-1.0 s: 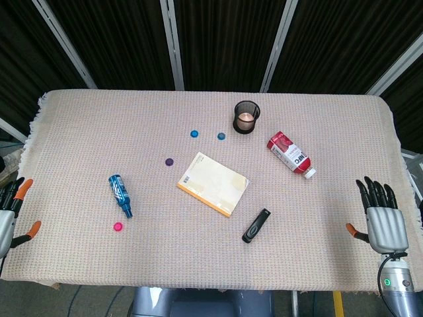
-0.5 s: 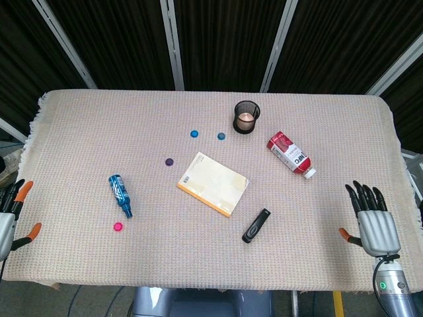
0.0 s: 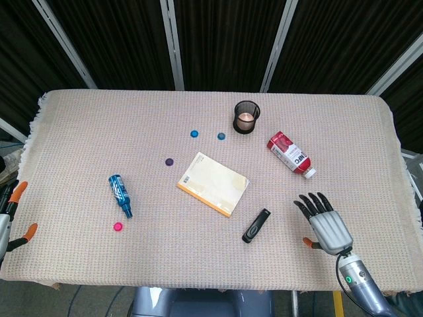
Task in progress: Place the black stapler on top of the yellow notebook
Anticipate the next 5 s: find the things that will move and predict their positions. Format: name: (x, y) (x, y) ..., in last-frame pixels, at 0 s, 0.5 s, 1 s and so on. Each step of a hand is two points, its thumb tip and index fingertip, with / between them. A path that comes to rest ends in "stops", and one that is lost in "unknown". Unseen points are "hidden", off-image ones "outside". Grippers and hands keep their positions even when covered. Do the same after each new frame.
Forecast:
black stapler: (256, 226) (256, 226) (256, 226) (257, 228) (258, 227) (252, 219) (234, 206) (221, 196) (215, 191) (217, 186) (220, 186)
right robot hand: (304, 239)/(295, 201) (281, 240)/(271, 209) (268, 237)/(259, 212) (265, 233)/(258, 215) (266, 231)/(261, 215) (259, 224)/(255, 208) (242, 212)/(238, 195) (229, 202)/(224, 186) (222, 196)/(217, 181) (223, 191)/(219, 176) (227, 190)/(221, 176)

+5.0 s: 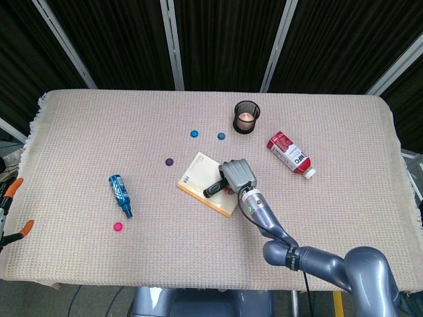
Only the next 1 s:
right robot hand: (227, 190)/(221, 176) (227, 190)/(217, 156) (265, 197)/(254, 158)

